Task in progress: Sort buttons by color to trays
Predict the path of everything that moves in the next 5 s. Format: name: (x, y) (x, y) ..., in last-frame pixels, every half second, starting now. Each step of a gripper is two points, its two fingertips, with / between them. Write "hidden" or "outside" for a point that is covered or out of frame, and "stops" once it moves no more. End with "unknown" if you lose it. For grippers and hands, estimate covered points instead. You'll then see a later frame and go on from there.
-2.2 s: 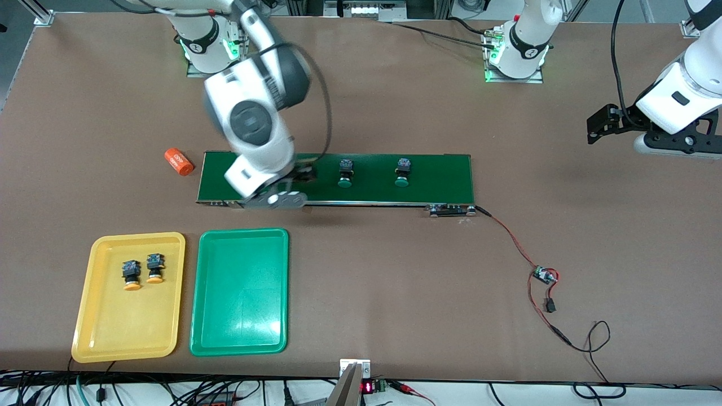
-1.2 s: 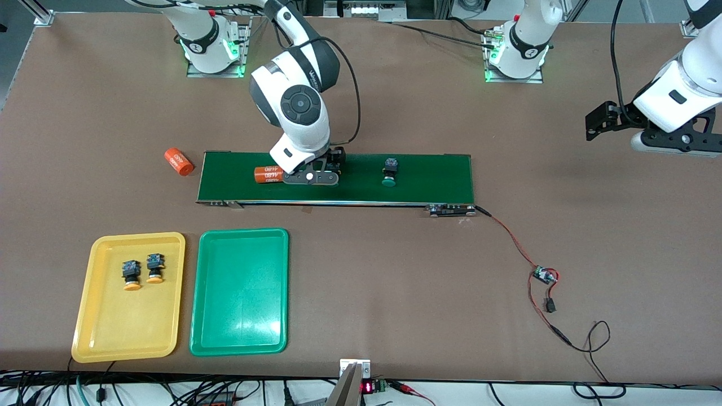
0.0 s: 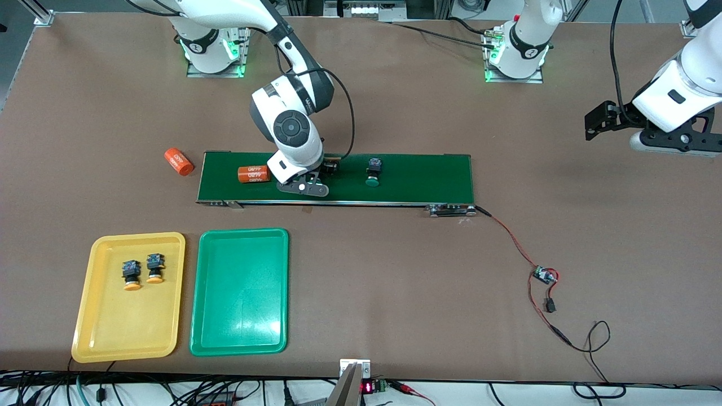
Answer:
green push button with black body: (317, 173) (311, 173) hidden hidden hidden (223, 273) stops
green push button with black body: (373, 171) (367, 171) (361, 171) (354, 171) (347, 171) (340, 171) (334, 171) (328, 171) (322, 171) (315, 171) (309, 171)
orange cylinder: (254, 174) (248, 174) hidden hidden hidden (222, 174) (216, 174) hidden (197, 183) (191, 186) (180, 191)
robot's right gripper: (301, 170)/(328, 174) (305, 172)/(320, 174) (290, 196)/(304, 197) (237, 247)/(252, 246) (225, 272)/(239, 270) (203, 277)/(232, 272) (197, 245)/(231, 240) (222, 207)/(255, 204) (240, 183)/(273, 183) (269, 164)/(301, 167) (276, 161)/(307, 166)

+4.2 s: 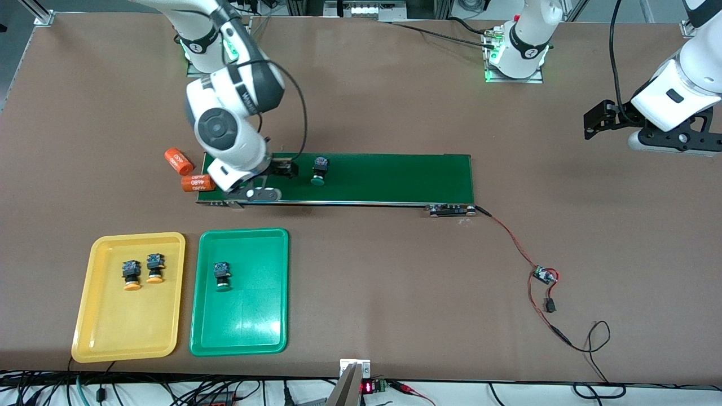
green push button with black body: (319, 171) (313, 171) (307, 171) (300, 171) (296, 175) (291, 179) (281, 191) (254, 232) (252, 251) (253, 263) (255, 267)
orange cylinder: (197, 183) (187, 188) (177, 193) (166, 198) (166, 198) (166, 198) (166, 198) (166, 198) (166, 198) (166, 198) hidden
robot's right gripper: (256, 173)/(289, 175) (272, 163)/(304, 167) (279, 160)/(309, 165) (282, 166)/(311, 171) (283, 170)/(310, 175) (290, 171)/(303, 174) (277, 197)/(291, 198) (250, 237)/(264, 236) (240, 261)/(255, 259) (241, 268)/(262, 266) (217, 258)/(251, 256)

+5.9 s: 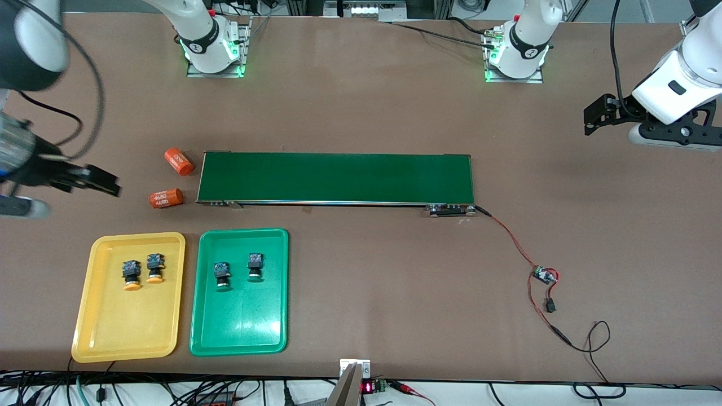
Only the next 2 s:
robot's right gripper: (72, 187)/(115, 191) (25, 168)/(71, 169) (21, 154)/(69, 156) (30, 139)/(76, 139) (30, 127)/(75, 128)

